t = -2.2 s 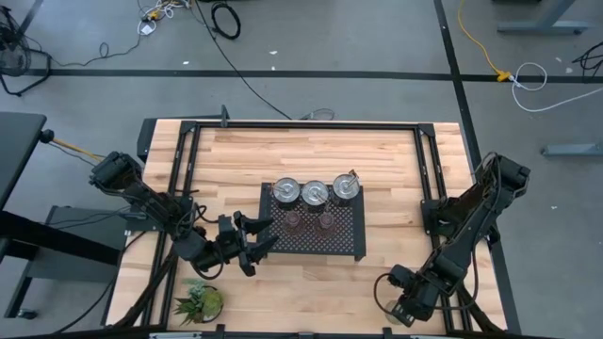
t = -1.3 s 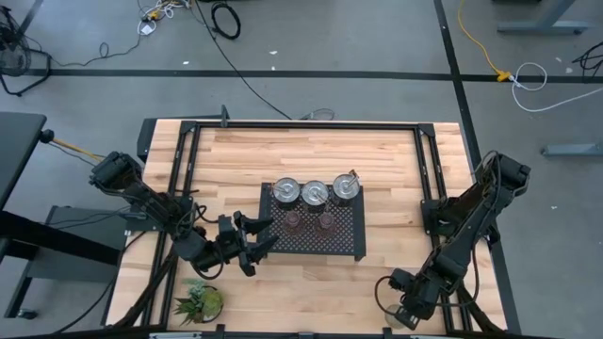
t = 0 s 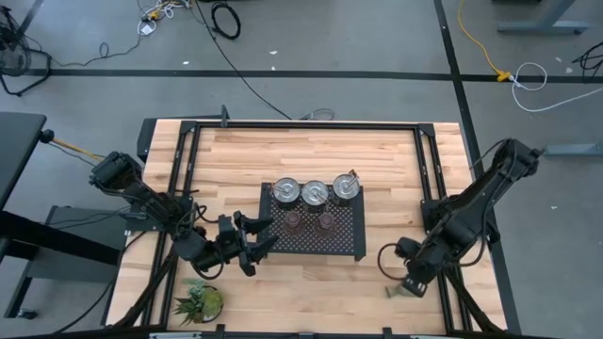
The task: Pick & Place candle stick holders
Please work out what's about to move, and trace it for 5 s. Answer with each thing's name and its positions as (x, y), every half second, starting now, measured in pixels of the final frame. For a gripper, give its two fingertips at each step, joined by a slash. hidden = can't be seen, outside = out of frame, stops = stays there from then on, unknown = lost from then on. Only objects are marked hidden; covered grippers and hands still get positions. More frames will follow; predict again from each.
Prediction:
green glass candlestick holder: (400, 290) (402, 297) (405, 302) (406, 305) (409, 306) (411, 306) (409, 296) (382, 247) (365, 226) (356, 225) (346, 223)
robot's right gripper: (413, 280)/(413, 280) (406, 299)/(408, 290) (400, 308)/(401, 292) (397, 307)/(398, 290) (397, 313)/(397, 296) (399, 309)/(399, 301) (398, 299)/(399, 292) (375, 241)/(374, 234) (349, 223)/(352, 216) (339, 218)/(344, 211) (339, 215)/(344, 209)

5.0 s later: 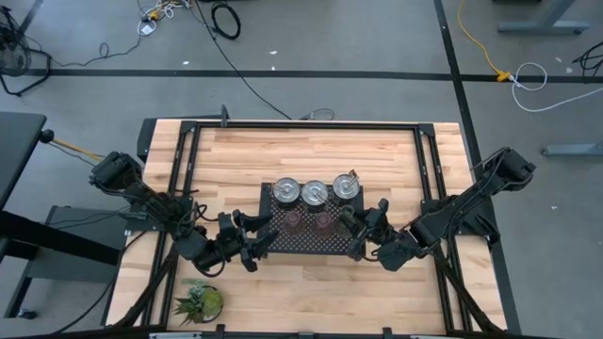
robot's left gripper: (273, 216)/(278, 231) (273, 216)/(278, 230) (273, 216)/(278, 230) (273, 216)/(278, 230) (268, 205)/(274, 218) (217, 126)/(224, 142) (225, 161)/(227, 174) (237, 172)/(242, 181) (241, 172)/(244, 181) (243, 185)/(247, 194) (244, 186)/(245, 200)
robot's right gripper: (339, 215)/(344, 209) (335, 223)/(340, 214) (332, 228)/(340, 214) (332, 224)/(340, 210) (347, 207)/(353, 195) (412, 144)/(412, 135) (407, 171)/(409, 164) (384, 185)/(386, 178) (383, 176)/(384, 170) (381, 193)/(384, 189) (376, 185)/(378, 176)

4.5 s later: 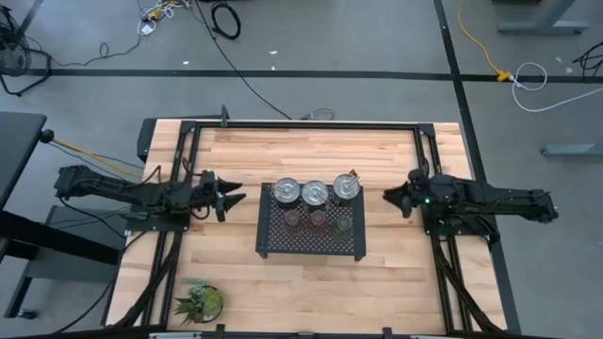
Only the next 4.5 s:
robot's right gripper: (381, 193)/(384, 189) (376, 185)/(378, 176) (373, 200)/(373, 192) stops

